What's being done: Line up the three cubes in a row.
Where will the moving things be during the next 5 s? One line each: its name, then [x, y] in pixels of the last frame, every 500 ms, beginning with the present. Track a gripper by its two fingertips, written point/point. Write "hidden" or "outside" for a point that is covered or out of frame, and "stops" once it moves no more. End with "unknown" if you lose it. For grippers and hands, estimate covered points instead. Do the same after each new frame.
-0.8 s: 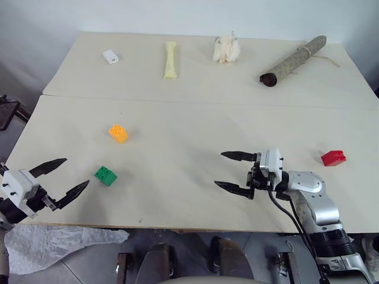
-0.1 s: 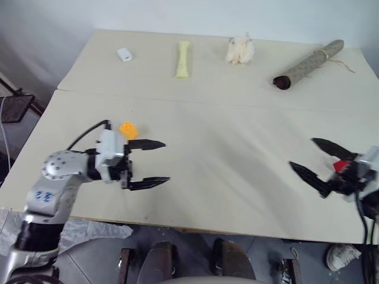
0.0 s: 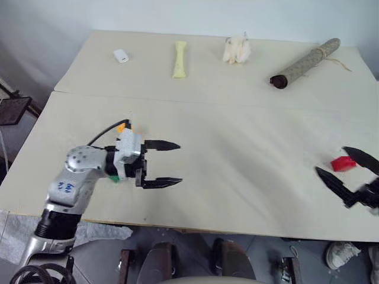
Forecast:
red toy block: [343, 163] [343, 164] [344, 164] [344, 163] [331, 157] [283, 154] [245, 151] [240, 150] [247, 153] [244, 152] [247, 153]
green toy block: [114, 173] [114, 173] [114, 173] [114, 173] hidden hidden hidden [106, 176] [113, 173] [110, 175] [131, 157]
yellow toy block: [126, 131] [126, 131] [126, 131] [127, 131] [125, 131] [124, 132] [123, 132] [118, 133] [125, 131] [122, 133] [126, 132]
left gripper: [181, 147]/[183, 179] [191, 151]/[193, 183] [202, 156]/[204, 187] [207, 158]/[209, 189] [201, 156]/[203, 187] [187, 153]/[192, 184] [176, 152]/[182, 182] [106, 147]/[123, 170] [59, 179]/[81, 194] [96, 169]/[114, 181] [133, 145]/[141, 160]
right gripper: [342, 147]/[314, 167] [344, 152]/[322, 165] [346, 156]/[330, 163] [346, 158]/[334, 162] [329, 153]/[321, 159] [280, 148]/[277, 159] [242, 144]/[242, 160] [246, 128]/[247, 156] [251, 131]/[249, 161] [264, 140]/[260, 169] [270, 142]/[263, 169]

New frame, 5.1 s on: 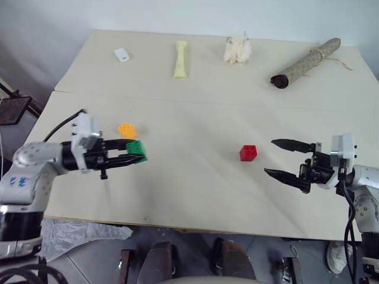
green toy block: [136, 152] [195, 148] [198, 149] [195, 149] [195, 148] [195, 148] [194, 149] [197, 149] [195, 148] stops
yellow toy block: [127, 131] hidden [127, 129] [124, 131] [124, 131] [125, 131] [123, 131] [136, 142] [151, 148] stops
left gripper: [140, 141]/[146, 156] [200, 140]/[202, 154] [191, 135]/[195, 154] [113, 126]/[132, 145] [93, 125]/[116, 140] [102, 127]/[123, 136] [120, 124]/[135, 129] [143, 135]/[144, 147] [160, 143]/[160, 159] [125, 145]/[131, 165] [102, 140]/[113, 164]
right gripper: [271, 141]/[264, 169] [281, 146]/[271, 172] [278, 150]/[268, 175] [254, 143]/[247, 169] [248, 141]/[242, 168] [249, 141]/[243, 170] [250, 150]/[243, 178] [258, 151]/[250, 179] [265, 154]/[254, 182] [271, 144]/[265, 172] [272, 131]/[268, 157]

